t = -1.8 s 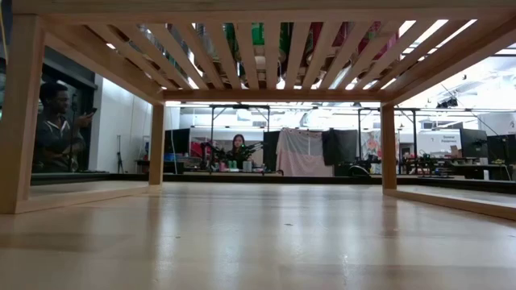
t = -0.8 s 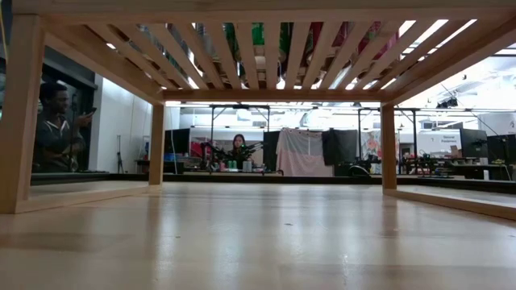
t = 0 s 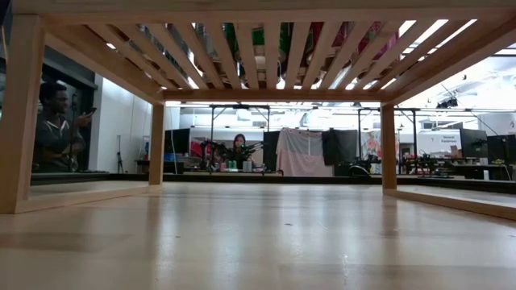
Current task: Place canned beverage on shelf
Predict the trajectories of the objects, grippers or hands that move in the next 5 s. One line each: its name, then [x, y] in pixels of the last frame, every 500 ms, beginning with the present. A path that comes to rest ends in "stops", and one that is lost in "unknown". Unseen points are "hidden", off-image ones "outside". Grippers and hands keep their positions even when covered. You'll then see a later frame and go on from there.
silver-bottomed beverage can: [244, 13] [252, 23] stops

